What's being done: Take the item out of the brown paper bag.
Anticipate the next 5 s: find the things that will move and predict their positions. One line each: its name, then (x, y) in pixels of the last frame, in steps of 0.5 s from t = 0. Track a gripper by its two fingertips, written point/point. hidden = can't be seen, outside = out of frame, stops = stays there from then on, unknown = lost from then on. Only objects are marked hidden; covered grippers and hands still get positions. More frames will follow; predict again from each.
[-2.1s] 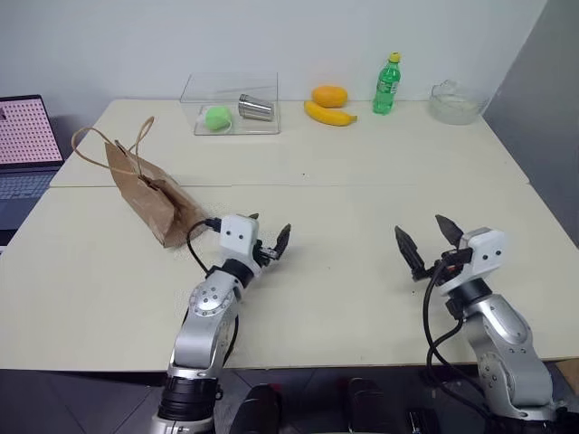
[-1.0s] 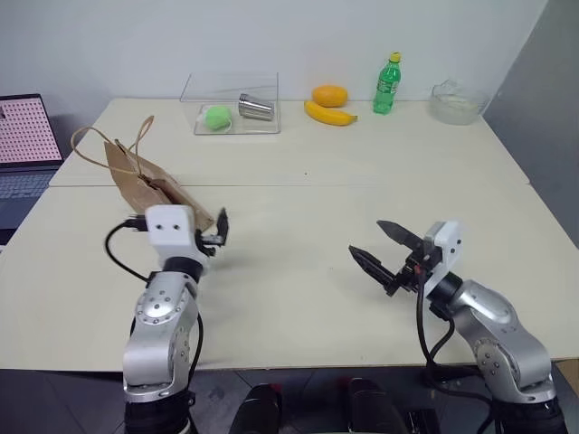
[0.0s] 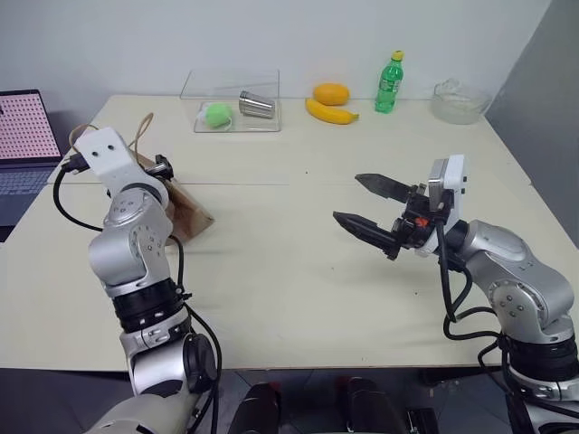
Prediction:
brown paper bag: (157, 196) (157, 196) (157, 196) (195, 187) (243, 175) (303, 193) (335, 209) stops
left gripper: (118, 152)/(158, 156) (132, 156)/(165, 155) (132, 156)/(143, 154) (179, 149)/(184, 150) (237, 135)/(239, 139) (304, 151)/(307, 156) (337, 168)/(340, 176) (331, 168)/(336, 186) (304, 165)/(313, 184) (282, 247)/(285, 251) (296, 245)/(298, 250)
right gripper: (333, 213)/(355, 176) (336, 236)/(349, 191) (347, 248)/(354, 199) (350, 251)/(358, 204) (351, 257)/(361, 212) (354, 254)/(379, 217) (357, 244)/(395, 215) (355, 242)/(395, 214) (349, 243)/(386, 215) (340, 259)/(374, 226) (341, 264)/(371, 231)

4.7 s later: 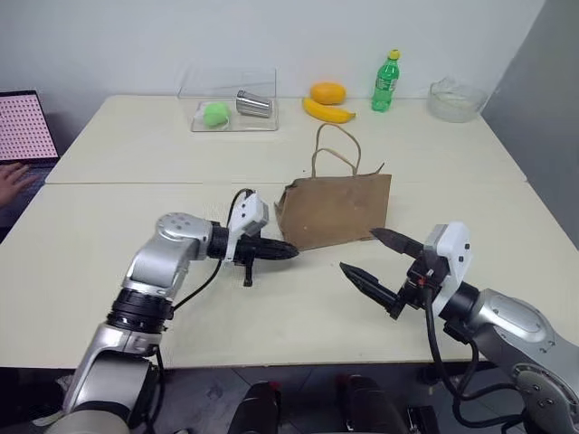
brown paper bag: (333, 210) (336, 205) (333, 202) (329, 201) (327, 202) (328, 220) (330, 252) (331, 265) (331, 265) (331, 265) (334, 258)
left gripper: (297, 249)/(299, 253) (295, 243)/(298, 248) (287, 241)/(290, 248) (271, 227)/(287, 253) (265, 216)/(289, 254) (268, 226)/(288, 267) (278, 239)/(288, 290) (299, 260)/(297, 312) (327, 287)/(311, 335) (342, 300)/(333, 331) (360, 285)/(355, 296)
right gripper: (339, 263)/(369, 231) (342, 264)/(372, 231) (349, 250)/(380, 219) (366, 204)/(384, 185) (372, 172)/(377, 165) (359, 201)/(362, 192) (351, 255)/(354, 234) (355, 302)/(361, 274) (367, 344)/(378, 313) (371, 340)/(384, 310) (367, 347)/(379, 313)

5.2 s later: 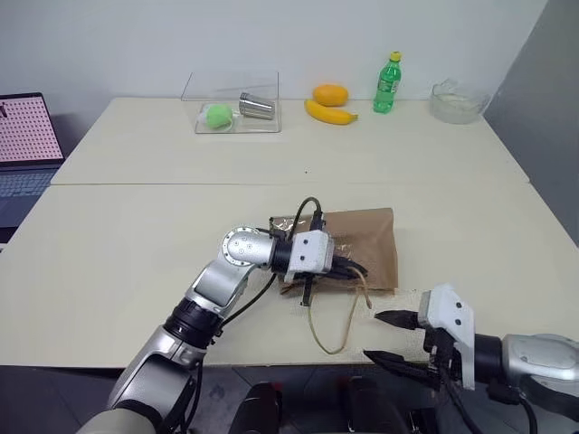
brown paper bag: (337, 253) (343, 245) (348, 238) (350, 235) (345, 224) (346, 228) (347, 232) (348, 235) (348, 236) (345, 233) (341, 230)
left gripper: (367, 271)/(364, 276) (377, 256)/(373, 261) (385, 242)/(381, 248) (380, 216)/(380, 221) (360, 137)/(361, 142) (367, 144)/(368, 149) (374, 151)/(375, 155) (378, 153)/(378, 158) (375, 146)/(375, 150) (371, 141)/(371, 146) (364, 139)/(364, 143)
right gripper: (363, 352)/(374, 316) (340, 336)/(350, 305) (325, 318)/(331, 299) (335, 308)/(337, 305) (311, 300)/(315, 297) (326, 283)/(337, 269) (340, 265)/(359, 242) (338, 248)/(356, 220) (331, 251)/(340, 219) (333, 248)/(339, 218) (329, 246)/(336, 214)

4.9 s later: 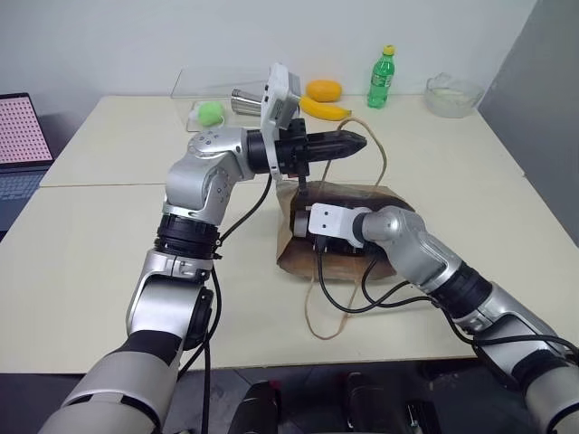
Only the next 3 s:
brown paper bag: (343, 231) (336, 226) (336, 215) (337, 211) (340, 209) (341, 197) (338, 190)
red ketchup bottle: (335, 227) (329, 234) (377, 154) (464, 209) (460, 215) stops
left gripper: (366, 139)/(366, 144) (353, 137)/(354, 142) (348, 135)/(349, 139) (344, 134)/(345, 137) (342, 132)/(343, 136) (335, 110)/(350, 127) (275, 119)/(304, 145)
right gripper: (331, 244)/(337, 213) (321, 255)/(330, 214) (350, 173)/(385, 128) (444, 216)/(464, 188) (443, 222)/(463, 179) (381, 226)/(417, 193) (392, 200)/(441, 175)

